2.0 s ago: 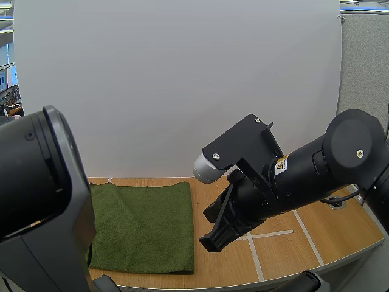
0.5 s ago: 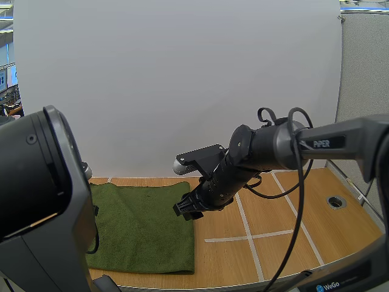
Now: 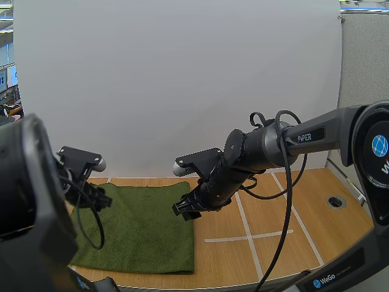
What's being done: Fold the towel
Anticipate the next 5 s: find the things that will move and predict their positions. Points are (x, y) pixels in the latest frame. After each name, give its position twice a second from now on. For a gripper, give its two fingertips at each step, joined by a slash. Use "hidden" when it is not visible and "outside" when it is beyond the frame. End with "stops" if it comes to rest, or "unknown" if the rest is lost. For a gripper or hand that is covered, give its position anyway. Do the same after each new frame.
green towel: (131, 230) (131, 230) (131, 230) (131, 230) (131, 230) (131, 230) (131, 230) (133, 230) (162, 228) (188, 227) (199, 227)
robot's left gripper: (77, 198)/(101, 205) (113, 186)/(136, 194) (118, 186)/(142, 192) (116, 170)/(143, 176) (115, 174)/(141, 180) stops
robot's right gripper: (185, 217)/(206, 208) (186, 213)/(207, 205) (191, 209)/(213, 204) (185, 216)/(205, 213) (179, 223)/(198, 220) (177, 224)/(194, 222) (177, 224)/(187, 223) (185, 221)/(185, 221) (213, 208)/(213, 208) (244, 210)/(244, 209) (257, 212)/(258, 211)

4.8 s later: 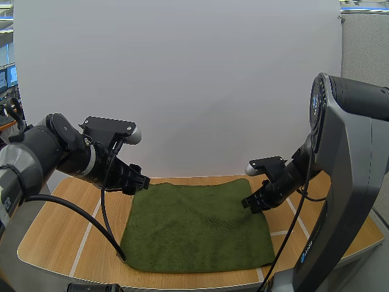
robot's left gripper: (116, 176)/(141, 183) (116, 176)/(141, 183) (116, 176)/(141, 184) (126, 169)/(133, 171) (137, 173)/(137, 173) (154, 182)/(154, 182) (155, 192)/(155, 193) (154, 196)/(154, 196) (154, 196)/(154, 196) (152, 181)/(153, 181) (144, 145)/(158, 151)
robot's right gripper: (254, 211)/(254, 211) (259, 211)/(259, 211) (249, 213)/(270, 208) (247, 197)/(256, 195) (231, 174)/(231, 174) (230, 179)/(230, 179) (230, 189)/(230, 189) (236, 195)/(236, 195) (244, 193)/(244, 193) (250, 170)/(250, 170) (255, 175)/(274, 173)

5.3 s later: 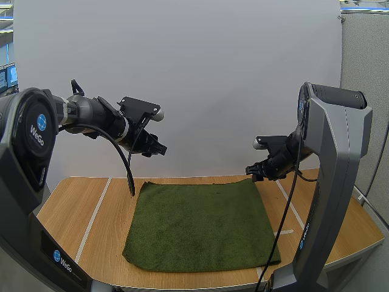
robot's left gripper: (146, 146)/(160, 151) (151, 148)/(155, 149) (153, 148)/(153, 148) (153, 151)/(153, 151) (154, 152)/(154, 152) (154, 152)/(154, 152) (154, 152)/(154, 152) (154, 152)/(154, 152) (154, 153)/(154, 153) (154, 153)/(154, 153) (152, 142)/(152, 142)
robot's right gripper: (253, 179)/(266, 178) (254, 179)/(254, 179) (251, 187)/(251, 187) (254, 178)/(254, 178) (255, 186)/(255, 186) (264, 176)/(264, 176) (252, 180)/(265, 181) (251, 181)/(262, 183) (249, 183)/(258, 185) (249, 187)/(250, 187) (247, 177)/(248, 177)

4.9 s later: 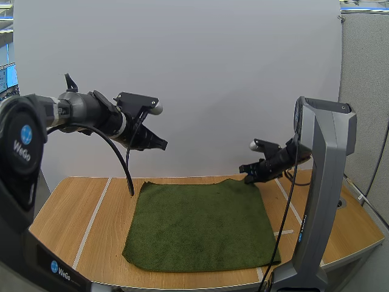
green towel: (201, 227) (198, 227) (196, 226) (192, 226) (184, 226) (178, 225) (173, 224) (169, 223) stops
robot's left gripper: (153, 147)/(153, 147) (150, 132)/(150, 132) (113, 88)/(113, 88) (106, 86)/(106, 86) (109, 91)/(109, 91) (107, 93)/(107, 93) (107, 94)/(107, 94) (107, 95)/(107, 95) (108, 97)/(108, 97) (110, 103)/(110, 103) (110, 104)/(110, 104)
robot's right gripper: (247, 184)/(248, 184) (244, 169)/(244, 169) (223, 162)/(223, 162) (201, 165)/(201, 165) (183, 167)/(183, 166) (167, 165)/(168, 165) (162, 166)/(162, 166) (150, 165)/(150, 165) (146, 174)/(146, 173) (133, 182)/(148, 177) (144, 171)/(162, 165)

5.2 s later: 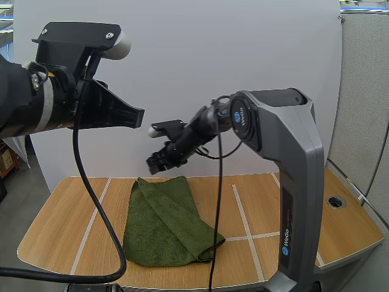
robot's left gripper: (110, 104)/(110, 104) (116, 118)/(116, 118) (118, 133)/(118, 133) (145, 165)/(145, 165) (143, 163)/(154, 170) (141, 160)/(152, 167) (141, 159)/(152, 166) (141, 159)/(152, 166) (141, 159)/(152, 166) (143, 168)/(154, 175) (156, 183)/(163, 189)
robot's right gripper: (157, 172)/(169, 169) (180, 188)/(180, 188) (204, 188)/(204, 188) (236, 173)/(236, 173) (242, 160)/(242, 160) (238, 153)/(238, 153) (210, 170)/(210, 170) (243, 181)/(243, 181) (264, 194)/(264, 194) (270, 194)/(270, 194) (271, 194)/(271, 194)

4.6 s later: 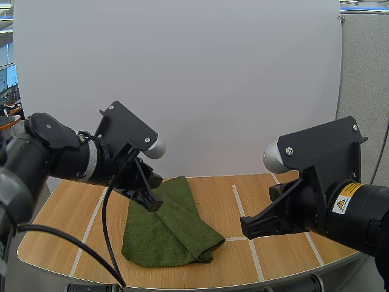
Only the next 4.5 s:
robot's left gripper: (147, 169)/(157, 178) (164, 187)/(164, 188) (181, 205)/(186, 214) (202, 216)/(210, 237) (207, 226)/(214, 247) (211, 231)/(219, 251) (211, 236)/(218, 256) (213, 242)/(215, 247) (210, 243)/(210, 243) (209, 229)/(211, 244)
robot's right gripper: (271, 194)/(271, 194) (271, 194)/(271, 194) (271, 194)/(271, 194) (271, 194)/(271, 194) (271, 194)/(271, 194) (271, 194)/(271, 194) (271, 194)/(271, 194) (273, 194)/(273, 194) (279, 185)/(279, 185) (279, 185)/(279, 185)

